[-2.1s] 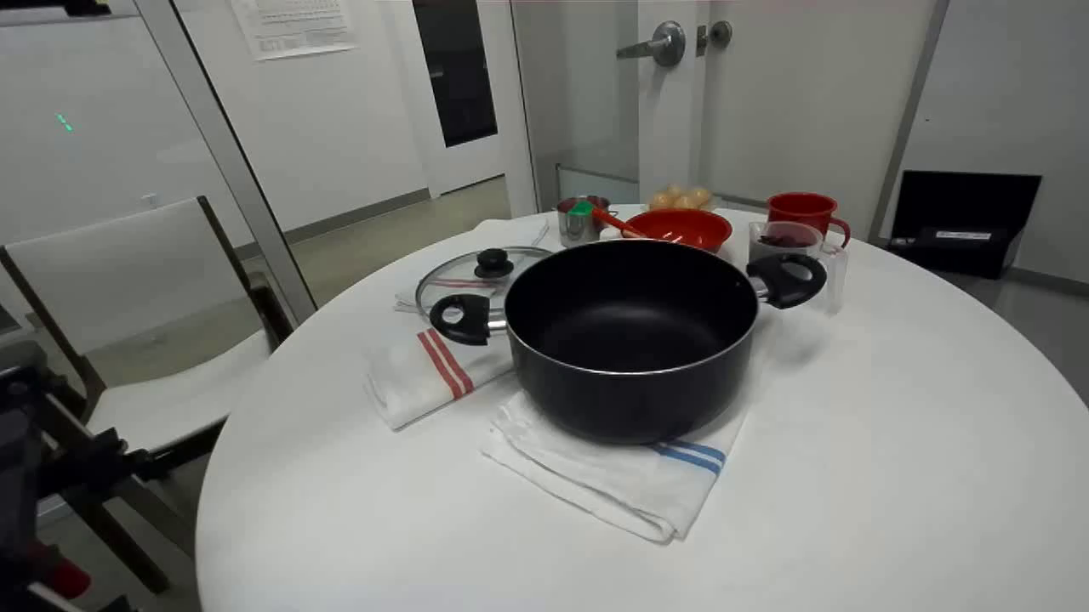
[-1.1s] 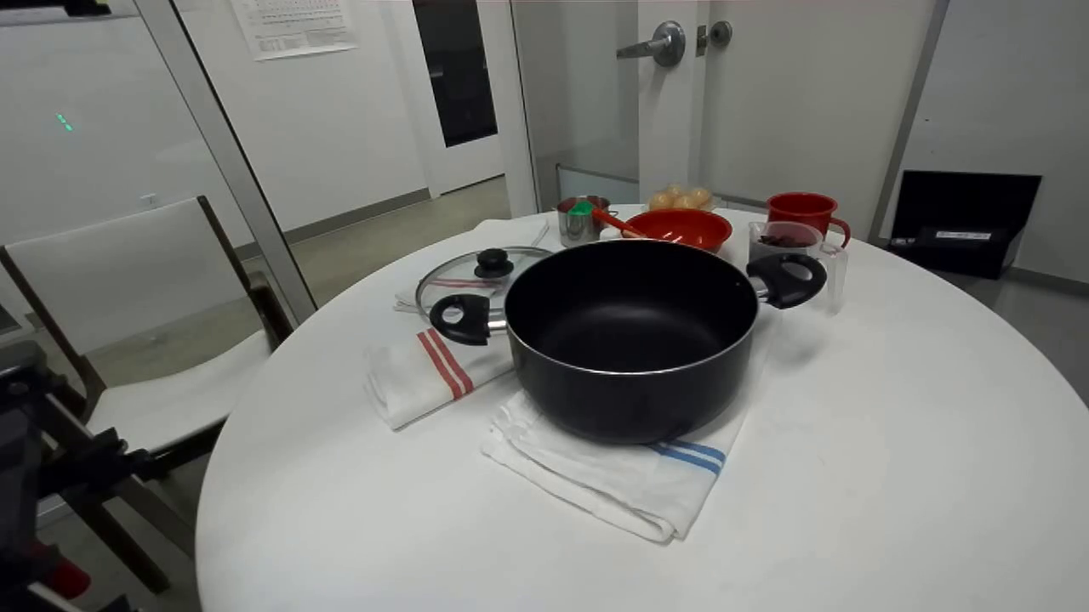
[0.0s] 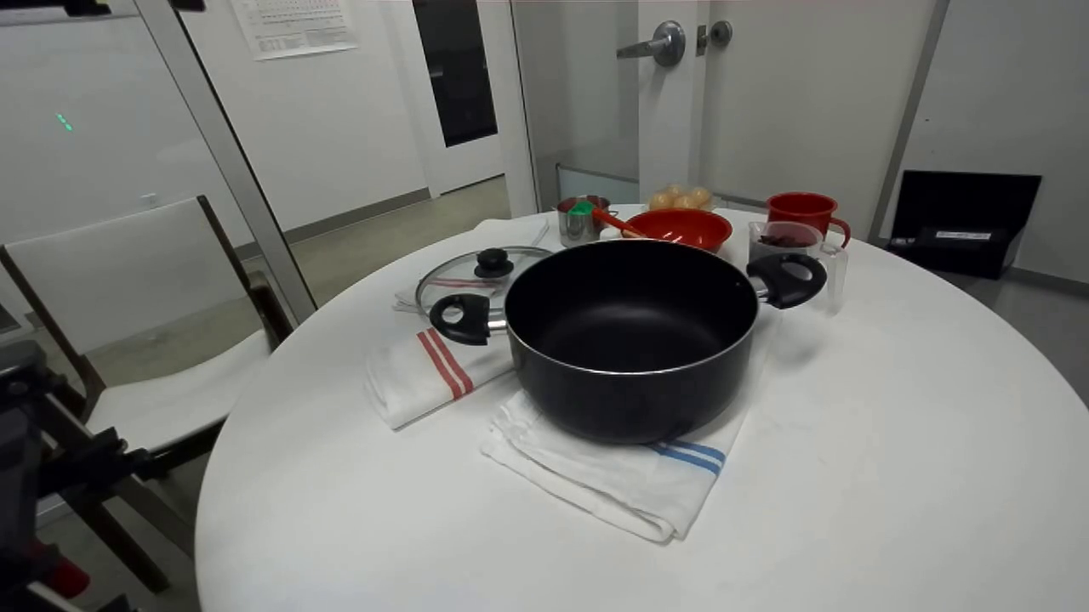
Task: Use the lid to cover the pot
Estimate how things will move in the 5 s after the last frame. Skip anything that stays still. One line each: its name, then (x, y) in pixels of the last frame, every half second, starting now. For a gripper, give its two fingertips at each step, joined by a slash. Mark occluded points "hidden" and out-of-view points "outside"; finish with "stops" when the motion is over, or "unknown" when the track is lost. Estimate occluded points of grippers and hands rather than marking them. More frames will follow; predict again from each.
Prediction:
glass lid with black knob: (492, 286) (492, 286) (492, 286) (492, 286) (492, 286) (492, 286) (492, 286) (492, 286) (495, 286) (499, 280) (497, 264)
gripper: outside/(202, 8) (387, 71)/(309, 84) (447, 143)/(378, 147) (483, 201)/(421, 202) (500, 237)/(442, 237) (505, 257)/(448, 255) (513, 260)/(457, 258) (521, 263)/(465, 260) (524, 266)/(479, 264) (517, 261)/(488, 260) (515, 244)/(486, 244)

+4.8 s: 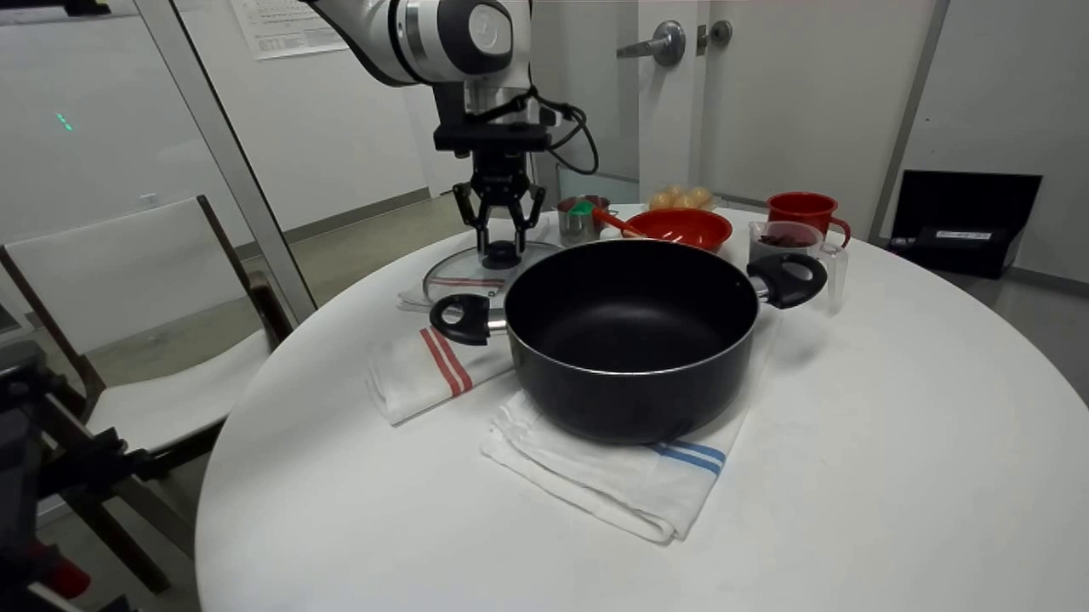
glass lid with black knob: (499, 277) (494, 244) (495, 218) (518, 198) (548, 196) (573, 224) (596, 250) (602, 262) (609, 274) (616, 284) (625, 291)
gripper: (517, 256)/(488, 255) (506, 221)/(477, 222) (505, 193)/(475, 194) (530, 166)/(497, 168) (561, 161)/(525, 160) (589, 185)/(553, 178) (614, 217)/(578, 205) (625, 229)/(589, 215) (628, 239)/(594, 225) (630, 249)/(597, 233) (642, 261)/(609, 245)

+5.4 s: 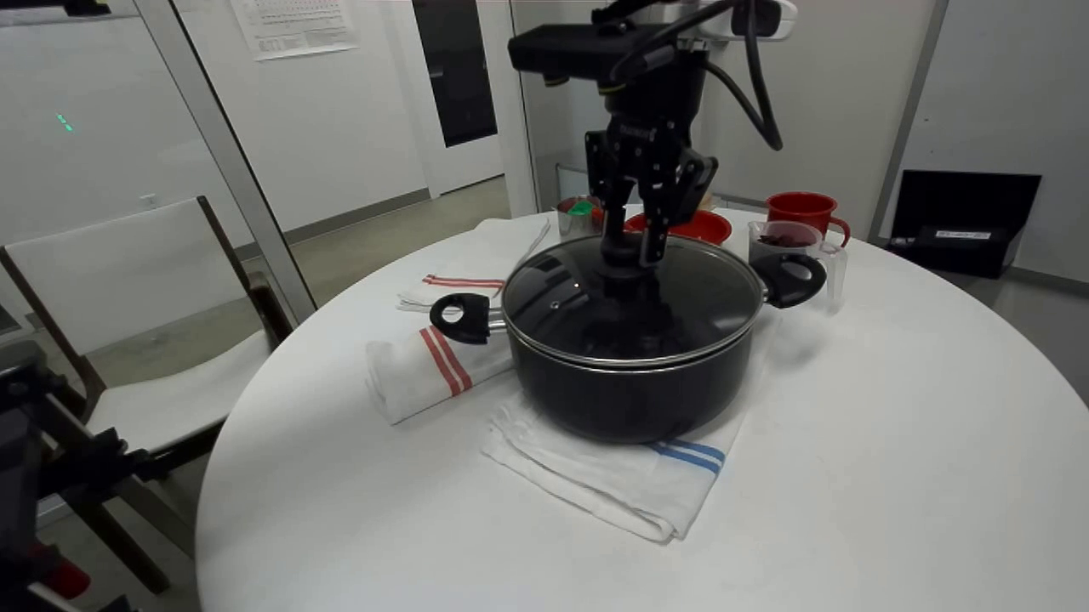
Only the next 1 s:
gripper: (646, 264)/(614, 249) (651, 264)/(613, 246) (678, 234)/(614, 209)

